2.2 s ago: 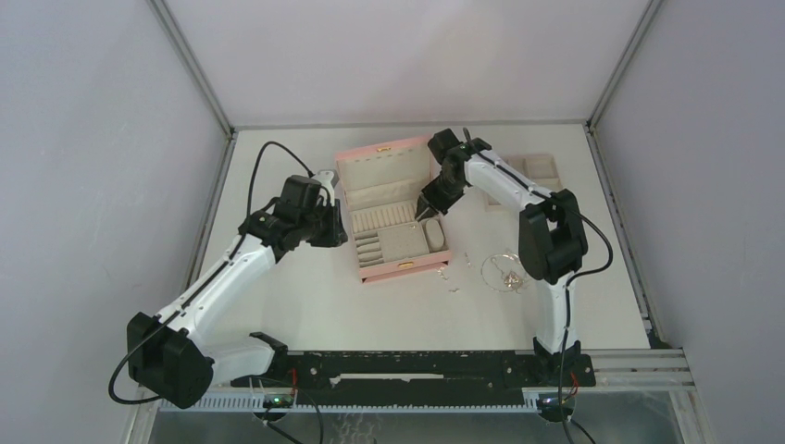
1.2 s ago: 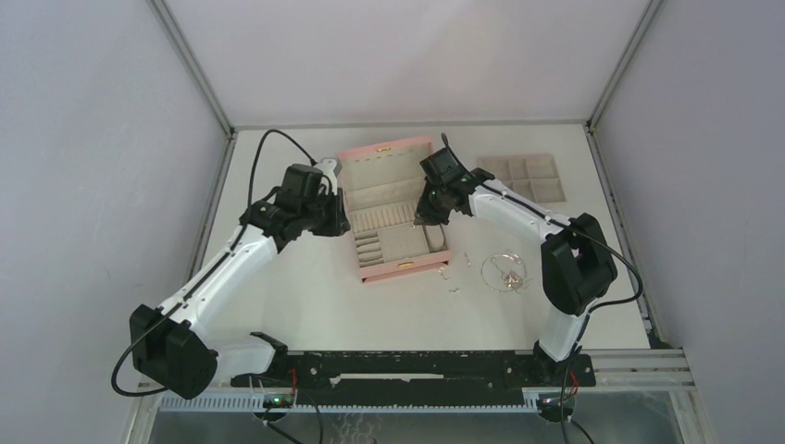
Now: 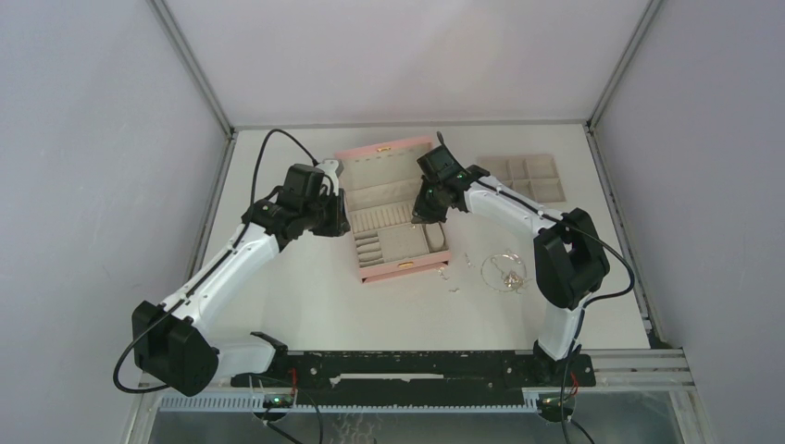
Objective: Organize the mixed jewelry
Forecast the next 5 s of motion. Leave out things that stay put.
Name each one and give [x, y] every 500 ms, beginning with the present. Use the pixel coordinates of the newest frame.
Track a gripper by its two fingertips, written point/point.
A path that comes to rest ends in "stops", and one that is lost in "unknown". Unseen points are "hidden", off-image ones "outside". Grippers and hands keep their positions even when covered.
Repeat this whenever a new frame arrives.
robot's left gripper: [344, 227]/[349, 227] [344, 227]/[349, 227] [344, 227]/[349, 227] [343, 226]/[348, 226] [343, 225]/[349, 226] [343, 225]/[350, 225] [335, 203]/[342, 203] [335, 203]/[342, 203] [336, 204]/[343, 204] [338, 205]/[345, 205] [347, 201]/[358, 201]
robot's right gripper: [414, 221]/[414, 221] [414, 225]/[414, 225] [414, 226]/[414, 226] [424, 206]/[424, 206] [485, 228]/[493, 231] [458, 273]/[464, 273] [457, 286]/[462, 286] [458, 285]/[461, 286] [458, 285]/[460, 286] [459, 286]/[459, 286] [459, 276]/[459, 276]

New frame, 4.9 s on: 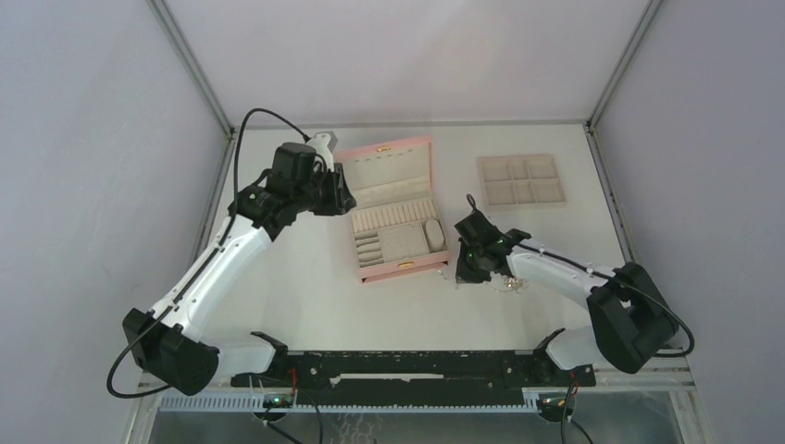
small gold earring: [457, 285] [437, 227] [417, 222] [414, 216] [412, 214] [411, 213] [411, 213] [409, 214] [405, 215] [395, 224] [392, 233]
robot's left gripper: [346, 202]/[355, 203] [373, 208]/[389, 213] [397, 217]/[413, 223] [405, 213]/[416, 217] [406, 219]/[414, 222] [409, 218]/[414, 219] [410, 217]/[413, 218] [408, 217]/[410, 217] [407, 216]/[407, 216] [395, 220]/[395, 220] [394, 235]/[394, 235]
robot's right gripper: [460, 279]/[460, 279] [439, 225]/[439, 225] [420, 217]/[420, 217] [415, 214]/[415, 214] [414, 212]/[414, 212] [413, 211]/[413, 211] [412, 210]/[412, 210] [410, 211]/[410, 211] [407, 210]/[408, 211] [426, 198]/[435, 204] [465, 199]/[475, 206]

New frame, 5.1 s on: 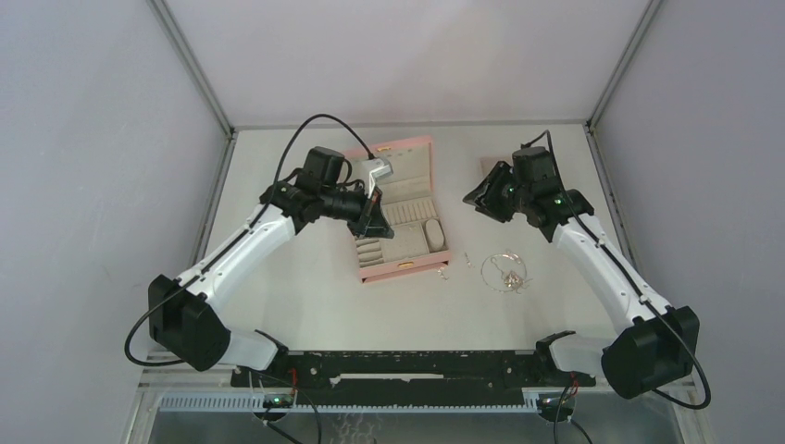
small gold earring: [392, 235] [396, 223] [402, 201] [406, 187] stops
robot's left gripper: [393, 234]/[393, 234] [396, 222]/[396, 222] [403, 192]/[403, 192] [404, 184]/[404, 184] stops
robot's right gripper: [466, 199]/[476, 207] [446, 202]/[452, 206] [418, 210]/[421, 209] [409, 192]/[410, 191] [406, 186]/[407, 186] stops

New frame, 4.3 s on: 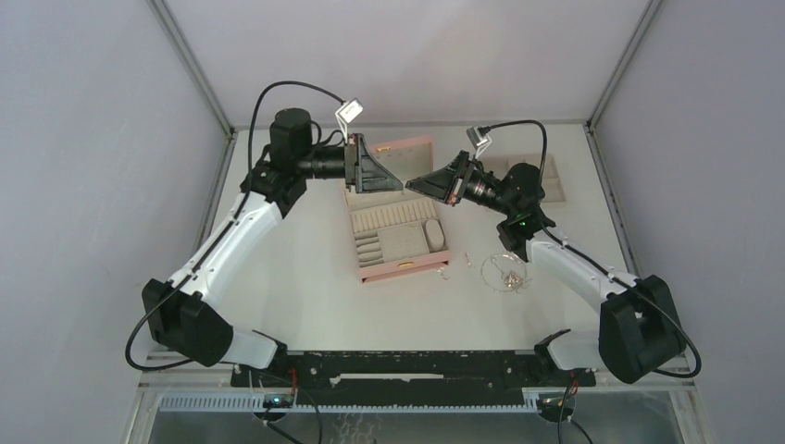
robot's left gripper: [400, 182]/[402, 185] [398, 182]/[401, 185] [390, 186]/[395, 191] [379, 175]/[392, 197] [393, 174]/[403, 192] [399, 173]/[406, 193] [401, 178]/[406, 194] [403, 183]/[406, 191] stops

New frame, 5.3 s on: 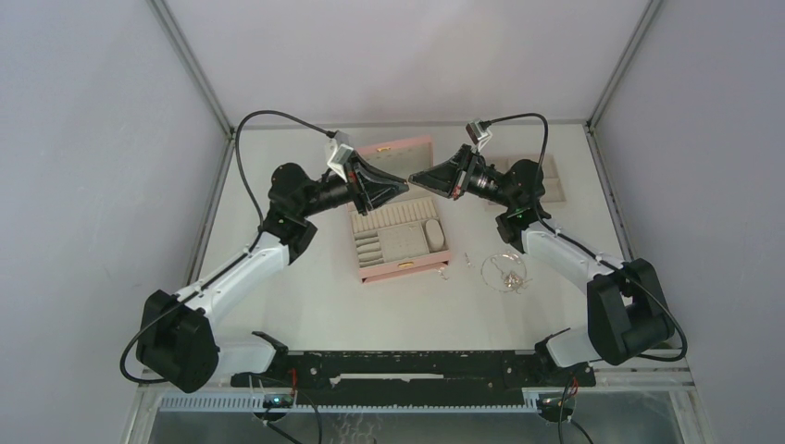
small gold earring: [407, 183] [407, 183] [407, 184] [395, 194] [382, 204] [383, 214] [385, 223] [387, 232] stops
robot's left gripper: [407, 182]/[408, 185] [408, 182]/[408, 183] [407, 182]/[407, 182] [401, 186]/[401, 186] [380, 202]/[380, 202] [382, 230]/[382, 230] [384, 221]/[384, 221] [387, 231]/[387, 231] stops
robot's right gripper: [411, 176]/[411, 176] [411, 176]/[411, 176] [411, 176]/[411, 177] [429, 169]/[433, 175] [469, 169]/[481, 179] [476, 181]/[490, 192] [474, 185]/[487, 197] [475, 193]/[488, 205] stops

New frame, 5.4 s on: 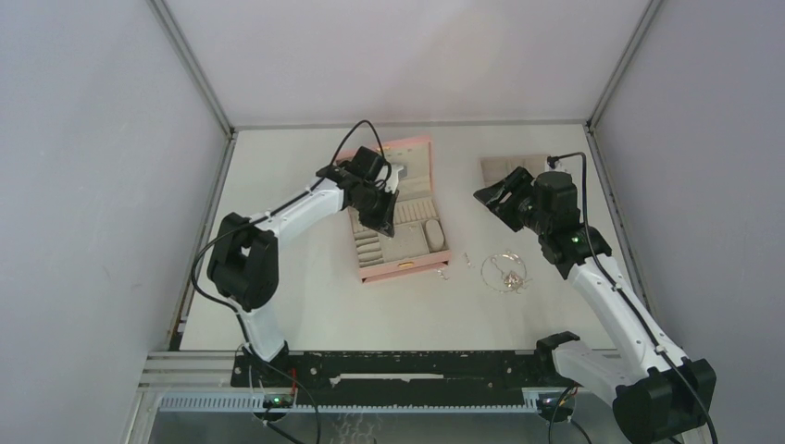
robot's right gripper: [477, 193]/[491, 206] [477, 194]/[491, 207] [479, 205]/[492, 218] stops

